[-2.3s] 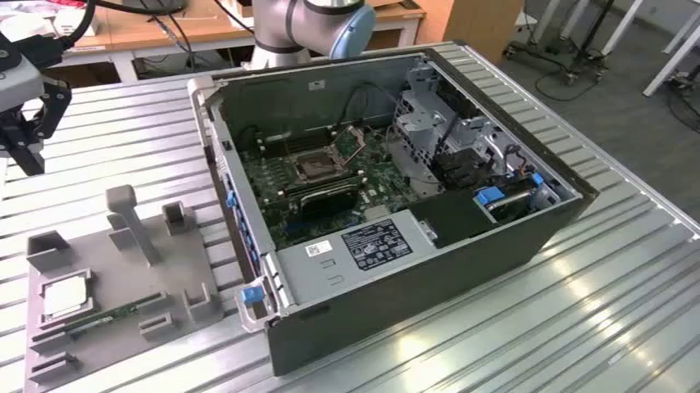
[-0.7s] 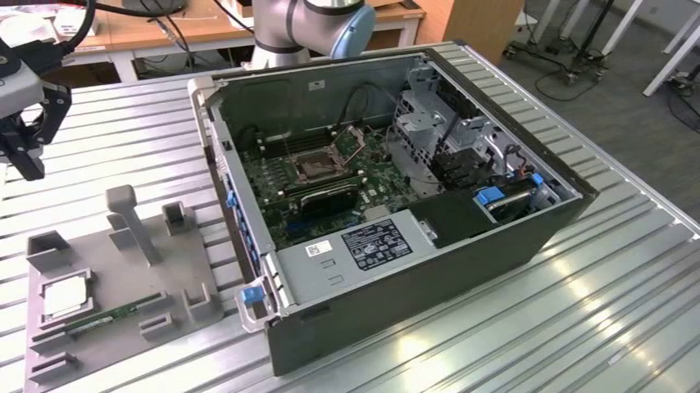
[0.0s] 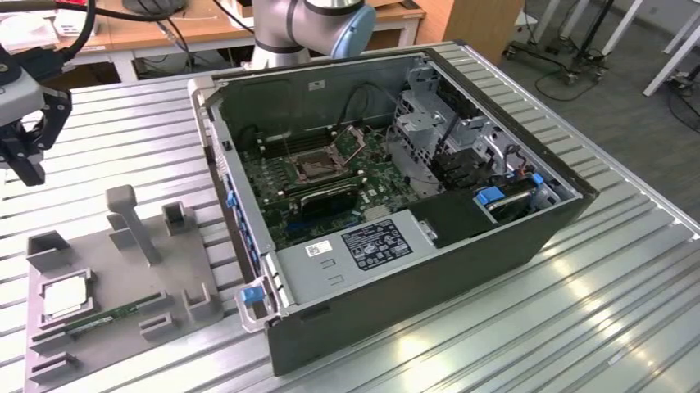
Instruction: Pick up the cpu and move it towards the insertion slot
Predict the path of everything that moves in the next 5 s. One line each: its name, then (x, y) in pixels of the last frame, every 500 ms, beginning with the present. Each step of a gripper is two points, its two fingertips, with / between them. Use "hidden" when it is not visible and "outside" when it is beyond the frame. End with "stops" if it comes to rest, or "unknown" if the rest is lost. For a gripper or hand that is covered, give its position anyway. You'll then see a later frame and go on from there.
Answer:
gripper: (114, 237)/(113, 237) (115, 241)/(114, 241) (115, 246)/(115, 246) (116, 248)/(115, 248) (116, 249)/(115, 249) (115, 250)/(114, 250) (115, 251)/(114, 252) (115, 252)/(114, 252) (115, 254)/(114, 254) (115, 258)/(114, 258) (115, 262)/(114, 262)

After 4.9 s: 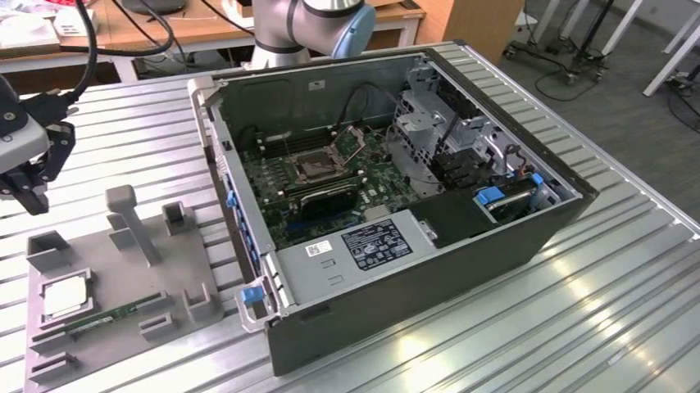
gripper: (115, 261)/(114, 261) (114, 264)/(114, 264) (114, 267)/(114, 267) (114, 270)/(114, 270) (114, 272)/(114, 272) (115, 273)/(114, 273) (114, 274)/(113, 274) (113, 277)/(113, 277) (113, 280)/(112, 280) stops

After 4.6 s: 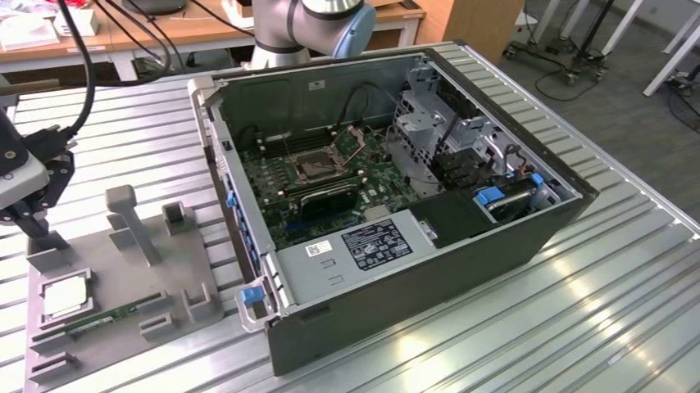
gripper: (113, 282)/(112, 282) (113, 284)/(112, 284) (113, 286)/(112, 287) (112, 289)/(111, 289) (111, 292)/(110, 292) (108, 296)/(108, 296) (105, 300)/(105, 300) (104, 302)/(103, 302) stops

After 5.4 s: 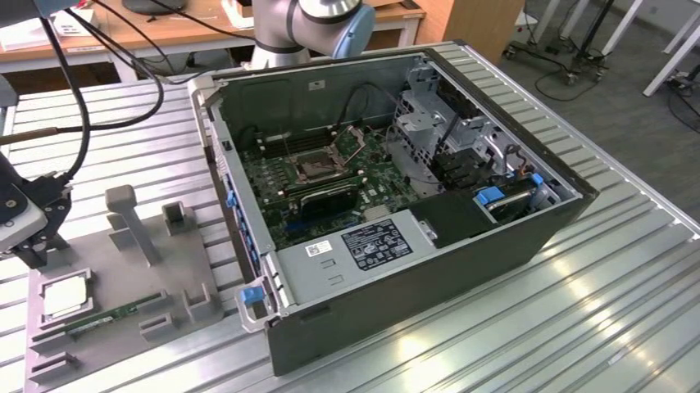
gripper: (107, 308)/(106, 308) (107, 308)/(107, 308) (107, 308)/(107, 308) (108, 310)/(107, 310) (109, 314)/(109, 314) (111, 318)/(110, 318) (111, 320)/(111, 320) (111, 320)/(111, 320) (111, 320)/(111, 320) (118, 317)/(103, 323) (128, 313)/(92, 326)

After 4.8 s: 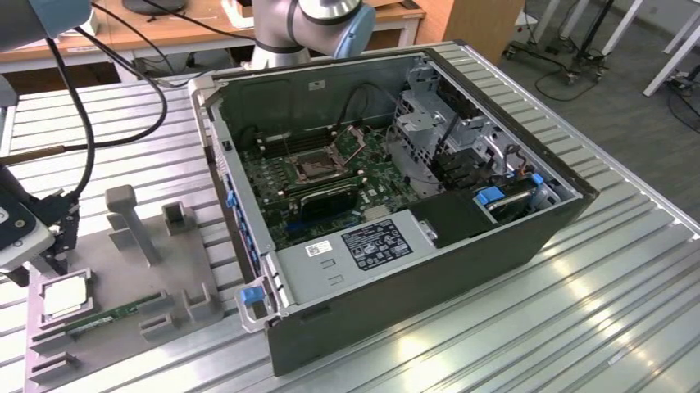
gripper: (125, 315)/(97, 325) (132, 312)/(88, 327) (136, 309)/(82, 328) (137, 310)/(83, 329) (139, 313)/(85, 332) (140, 316)/(88, 335) stops

